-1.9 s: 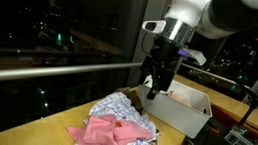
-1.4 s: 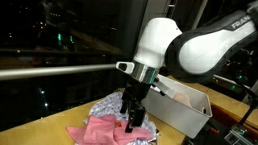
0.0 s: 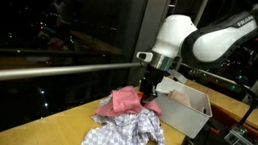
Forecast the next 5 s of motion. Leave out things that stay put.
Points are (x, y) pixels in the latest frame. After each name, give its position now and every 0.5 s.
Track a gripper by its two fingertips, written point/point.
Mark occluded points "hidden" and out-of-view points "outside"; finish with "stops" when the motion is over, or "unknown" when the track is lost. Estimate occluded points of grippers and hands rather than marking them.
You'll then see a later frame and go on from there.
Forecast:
pink cloth: (127, 103) (144, 60) (169, 21) (180, 11) (181, 21) (181, 36) (178, 51) (172, 93) (172, 95) stops
lavender checkered garment: (126, 127) (138, 103) (160, 62) (171, 50) (174, 58) (177, 69) (177, 78) (174, 97) stops
gripper: (140, 103)/(141, 105) (154, 64)/(154, 66) (175, 21)/(176, 21) outside (195, 14)/(196, 14) (188, 38)/(188, 38) (185, 52)/(186, 53) (185, 56)/(188, 59) (180, 52)/(185, 57) (160, 57)/(166, 65) (139, 76)/(146, 87)

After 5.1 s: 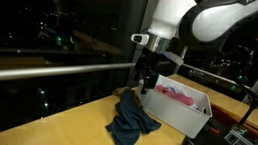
dark blue garment: (131, 120) (131, 120) (131, 120) (131, 121) (132, 122) (132, 116) (132, 98) (147, 57) (165, 58) (181, 64) (176, 84)
gripper: (136, 80)/(143, 92) (125, 108)/(133, 123) (121, 125)/(129, 143) (120, 132)/outside (122, 132)/(124, 138) (128, 119)/(129, 122) (136, 70)/(137, 73) (160, 23)/(161, 25) (190, 9)/(190, 10) (190, 38)/(190, 39) (188, 53)/(190, 56)

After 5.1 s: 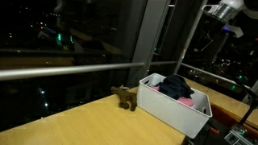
gripper: (189, 51)/(191, 55) (183, 36)/(187, 42) (159, 50)/(164, 59) (139, 64)/(143, 74) (129, 82)/(133, 91) (125, 89)/(130, 99) (124, 94)/(130, 104) (123, 97)/(127, 104) (121, 100)/(122, 102) (126, 95)/(127, 95) (131, 90)/(135, 96)

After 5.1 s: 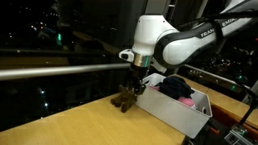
brown plush animal: (124, 99) (124, 99) (124, 99) (124, 99) (127, 100) (133, 92) (149, 64) (166, 59) (166, 69) (159, 77) (152, 85)
gripper: (131, 90)/(135, 97) (126, 91)/(133, 103) (124, 94)/(132, 105) (126, 99)/(132, 106) (129, 103)/(130, 105) (135, 88)/(136, 89) (151, 52)/(152, 53) (173, 49)/(174, 50) (172, 62)/(174, 65) (173, 55)/(179, 63) (175, 54)/(181, 62)

